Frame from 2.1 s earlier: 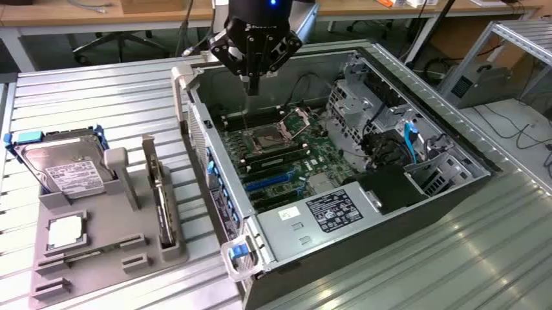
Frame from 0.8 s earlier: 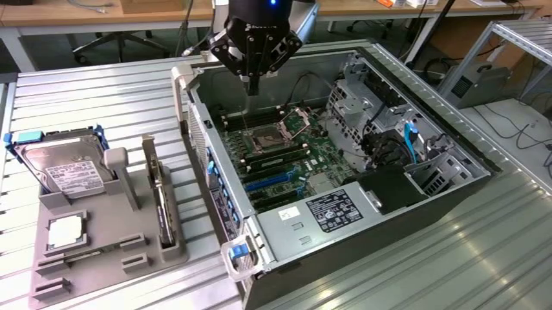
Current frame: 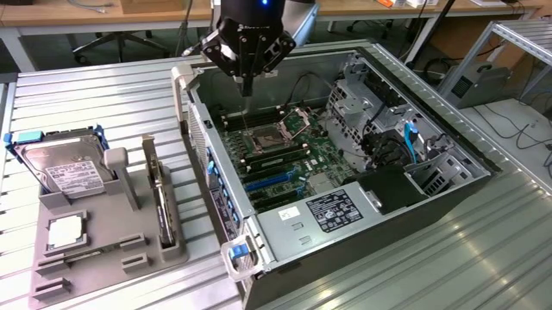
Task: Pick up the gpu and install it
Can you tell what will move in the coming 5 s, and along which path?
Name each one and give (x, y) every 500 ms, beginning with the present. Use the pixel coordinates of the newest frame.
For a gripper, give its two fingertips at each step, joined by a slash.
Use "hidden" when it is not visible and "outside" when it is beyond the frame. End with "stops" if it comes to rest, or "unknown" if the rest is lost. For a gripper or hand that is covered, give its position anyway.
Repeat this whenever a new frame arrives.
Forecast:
gripper: (247, 91)/(246, 91) (238, 93)/(238, 93) (228, 94)/(228, 94) (221, 96)/(220, 96) (209, 98)/(208, 98) (201, 99)/(201, 99) (192, 100)/(191, 100) (184, 102)/(183, 102) (175, 103)/(175, 103) (165, 105)/(165, 105) (152, 107)/(152, 107)

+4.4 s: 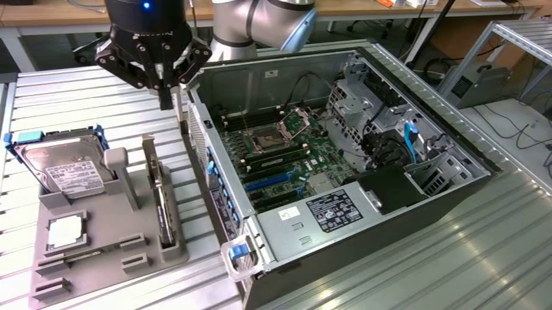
gripper: (168, 104)/(167, 104) (154, 106)/(154, 106) (146, 108)/(145, 108) (143, 108)/(143, 108) (143, 108)/(143, 109) (144, 110)/(143, 110) (144, 113)/(144, 113) (145, 116)/(145, 116) (146, 120)/(146, 120) stops

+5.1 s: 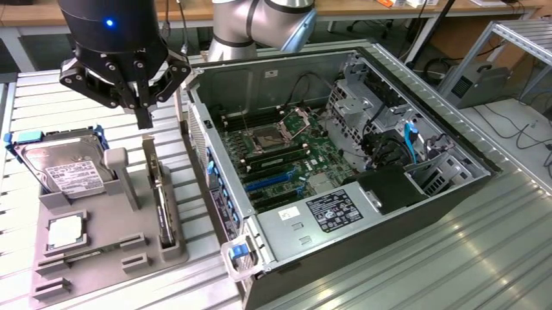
gripper: (147, 123)/(146, 123) (147, 125)/(147, 125) (147, 132)/(146, 132) (145, 137)/(145, 137) (143, 142)/(142, 142) (140, 146)/(139, 146) (139, 147)/(138, 147) (139, 147)/(138, 147) (139, 147)/(138, 147) (145, 146)/(133, 148) (155, 144)/(121, 150)

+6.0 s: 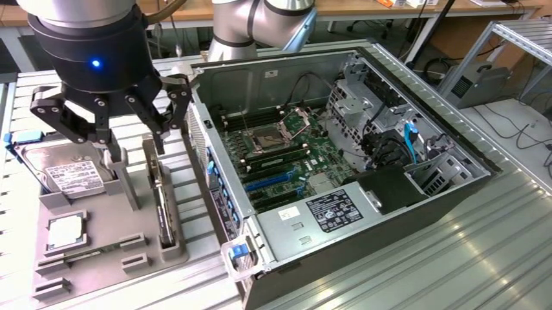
gripper: (159, 148)/(120, 155) (162, 155)/(124, 161) (163, 159)/(127, 166) (165, 164)/(129, 171) (169, 169)/(134, 176) (170, 174)/(136, 181) (171, 178)/(138, 185) (172, 183)/(140, 190) (173, 187)/(142, 194) (174, 190)/(143, 197) (175, 193)/(144, 200)

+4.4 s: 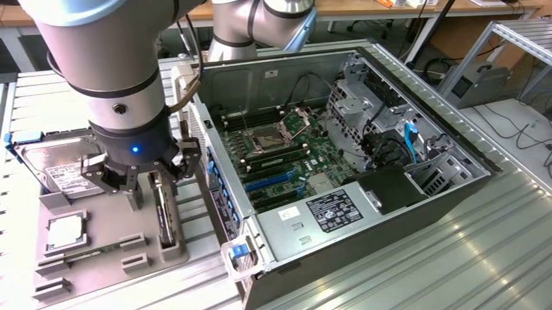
gripper: (174, 189)/(143, 196) (174, 192)/(144, 199) (175, 195)/(145, 202) (175, 198)/(146, 205) (176, 200)/(146, 206) (176, 201)/(146, 207) (176, 202)/(147, 209) (176, 202)/(147, 209) (176, 202)/(147, 209) (176, 202)/(147, 209) (172, 204)/(152, 208)

